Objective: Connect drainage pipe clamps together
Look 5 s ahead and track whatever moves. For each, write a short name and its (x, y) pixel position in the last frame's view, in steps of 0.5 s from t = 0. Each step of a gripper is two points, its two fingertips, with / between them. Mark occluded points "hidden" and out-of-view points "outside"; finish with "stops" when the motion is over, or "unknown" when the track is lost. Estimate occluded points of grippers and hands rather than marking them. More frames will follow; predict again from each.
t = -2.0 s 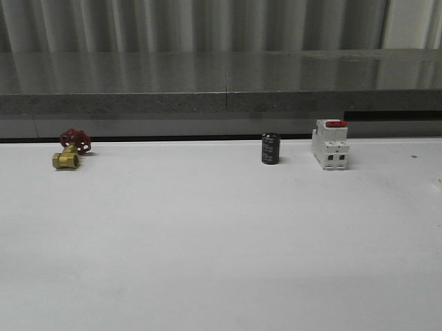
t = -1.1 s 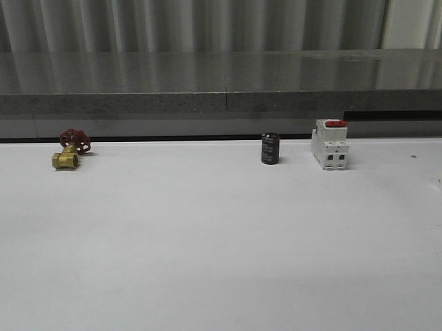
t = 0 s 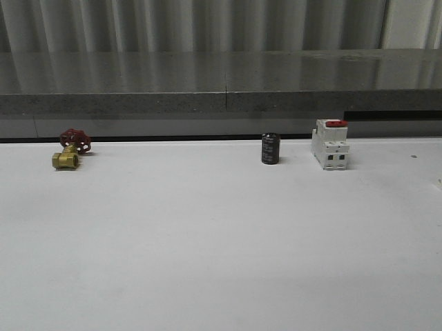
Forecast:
robot's left gripper: outside outside outside outside outside outside outside outside outside (55, 159)/(67, 159) (115, 194)/(127, 194)

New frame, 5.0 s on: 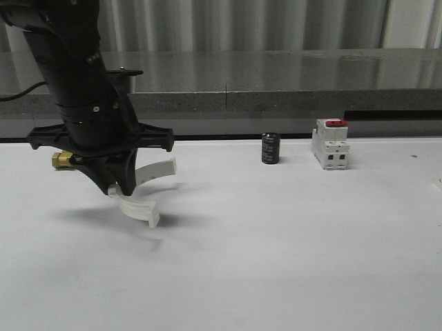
white half-ring pipe clamp: (142, 192) (146, 208) (146, 212) stops
robot's left gripper: (115, 194)/(127, 194) (118, 210)/(129, 211) (115, 211)/(132, 212) (99, 186)/(144, 190) (16, 71)/(65, 72) outside outside stops

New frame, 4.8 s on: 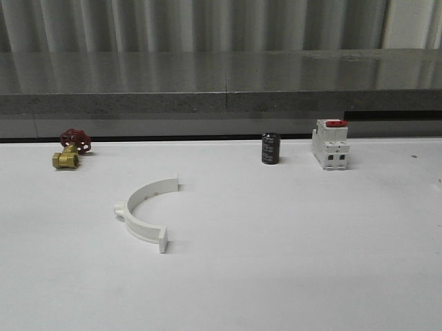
white half-ring pipe clamp: hidden hidden hidden hidden hidden hidden hidden hidden (306, 152) (238, 180) (215, 199)
robot's right gripper: outside outside outside outside outside outside outside outside (325, 145)/(343, 146) (241, 190)/(257, 190) (231, 198)/(247, 198)

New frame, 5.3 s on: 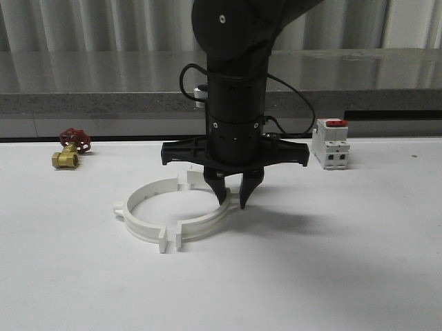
white half-ring pipe clamp: (208, 207) (204, 206) (199, 206) (197, 207) (197, 210) (197, 214) stops
robot's right gripper: (225, 205)/(241, 206) (217, 204)/(232, 205) (215, 205)/(231, 207) (215, 206)/(231, 207) (213, 209)/(232, 210) (204, 204)/(239, 206) (234, 117)/(269, 115) outside outside stops

